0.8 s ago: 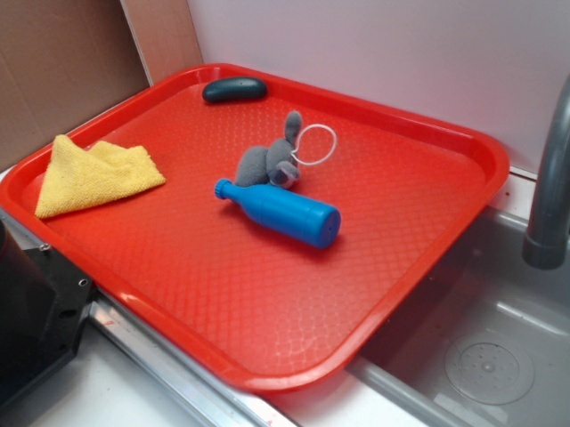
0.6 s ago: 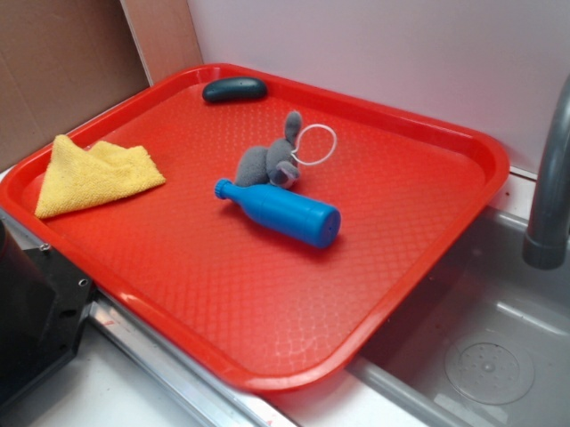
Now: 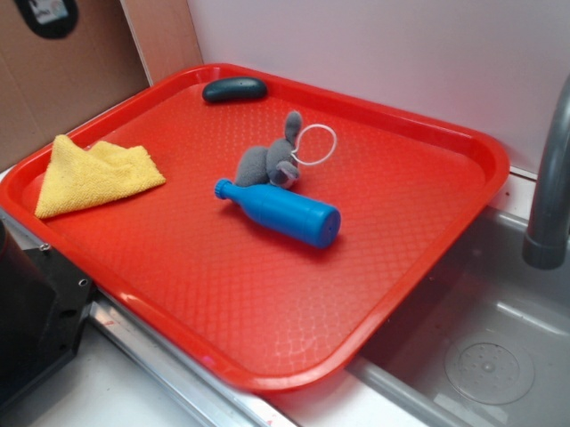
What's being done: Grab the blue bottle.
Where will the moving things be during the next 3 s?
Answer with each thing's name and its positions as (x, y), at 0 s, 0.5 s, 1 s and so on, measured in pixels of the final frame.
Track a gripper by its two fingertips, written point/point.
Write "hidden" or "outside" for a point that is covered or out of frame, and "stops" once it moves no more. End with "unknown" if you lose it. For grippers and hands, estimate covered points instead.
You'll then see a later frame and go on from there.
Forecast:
blue bottle: (281, 213) (281, 213) (281, 213) (279, 216) (273, 219) (225, 164) (154, 89)
gray plush bunny: (271, 162) (271, 162) (271, 162) (270, 162) (268, 164) (256, 159) (254, 157)
robot's right gripper: (49, 8)/(69, 31) (206, 71)/(186, 113) (287, 132)/(256, 183) (315, 202)/(277, 249) (326, 228)/(285, 271) (277, 175)/(257, 219) (197, 91)/(209, 125)

